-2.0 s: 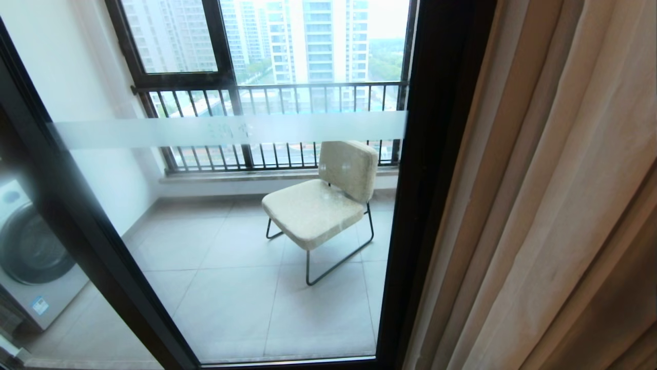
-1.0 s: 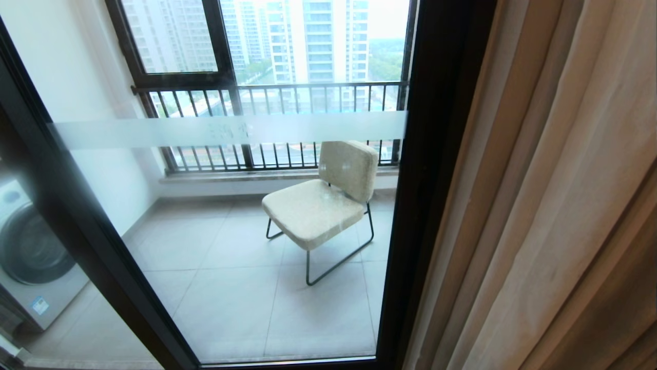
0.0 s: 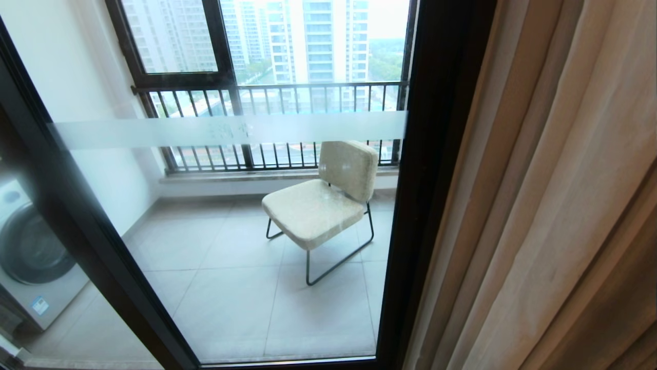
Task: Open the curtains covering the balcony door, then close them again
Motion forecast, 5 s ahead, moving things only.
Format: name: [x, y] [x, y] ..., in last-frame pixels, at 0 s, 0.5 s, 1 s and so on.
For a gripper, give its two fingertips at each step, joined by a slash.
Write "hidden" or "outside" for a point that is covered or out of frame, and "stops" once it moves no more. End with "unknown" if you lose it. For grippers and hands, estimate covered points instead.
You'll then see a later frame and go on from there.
black robot gripper: outside outside outside outside outside outside [611, 159]/[618, 153] [593, 141]/[600, 136] [579, 128]/[586, 123] [582, 122]/[589, 117] [591, 118]/[598, 111]

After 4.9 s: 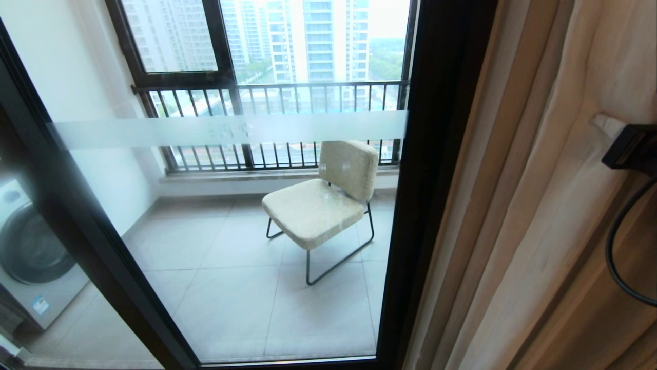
beige curtain: [554, 197] [554, 197] [553, 196] [554, 197] [562, 199] [577, 207] [577, 208] [576, 208] [574, 209] [569, 208] [563, 205]
black robot gripper: [591, 120]/[598, 114] [589, 100]/[596, 94] [573, 100]/[579, 94] [566, 101]/[572, 95] [561, 105]/[566, 99] [563, 106]/[569, 100] [558, 106]/[563, 100] [553, 107]/[558, 100] [543, 102]/[549, 96] [525, 96]/[531, 90] [507, 94]/[512, 88]

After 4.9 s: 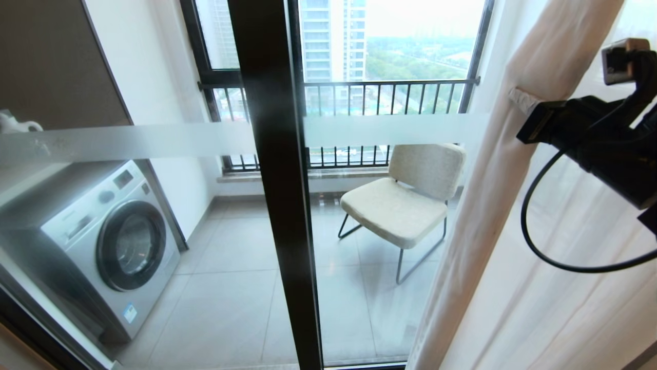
beige curtain: [565, 206] [559, 204] [558, 203] [559, 203] [559, 203] [557, 201] [557, 207] [554, 203] [540, 195] [518, 190] [510, 191]
black robot gripper: [509, 95]/[514, 88] [500, 93]/[505, 86] [499, 95]/[504, 88] [499, 95]/[504, 89] [500, 95]/[505, 89] [494, 95]/[499, 88] [497, 95]/[503, 89] [487, 97]/[493, 90] [442, 98]/[447, 93] [391, 108]/[396, 102] [381, 112]/[386, 107]

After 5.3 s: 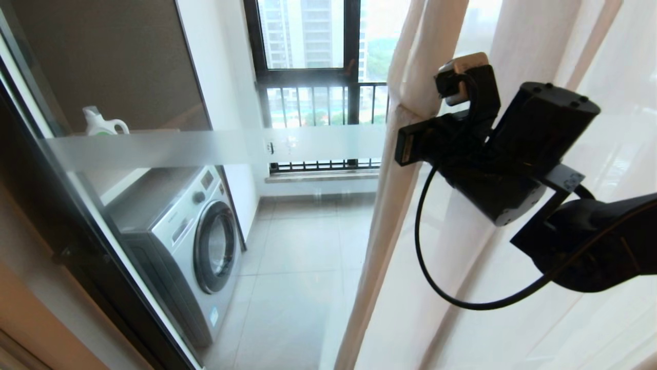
beige curtain: [515, 194] [543, 204] [557, 203] [569, 203] [570, 204] [566, 204] [561, 203] [556, 202] [559, 201] stops
black robot gripper: [396, 109]/[401, 104] [466, 103]/[473, 97] [491, 102]/[497, 95] [516, 104]/[522, 97] [582, 150]/[591, 142] outside outside outside outside outside outside

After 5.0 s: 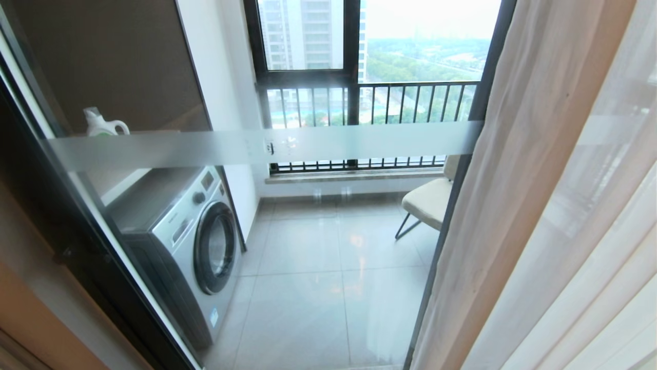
beige curtain: [562, 200] [560, 200] [560, 200] [560, 200] [561, 201] [570, 207] [580, 213] [585, 216] hidden hidden hidden

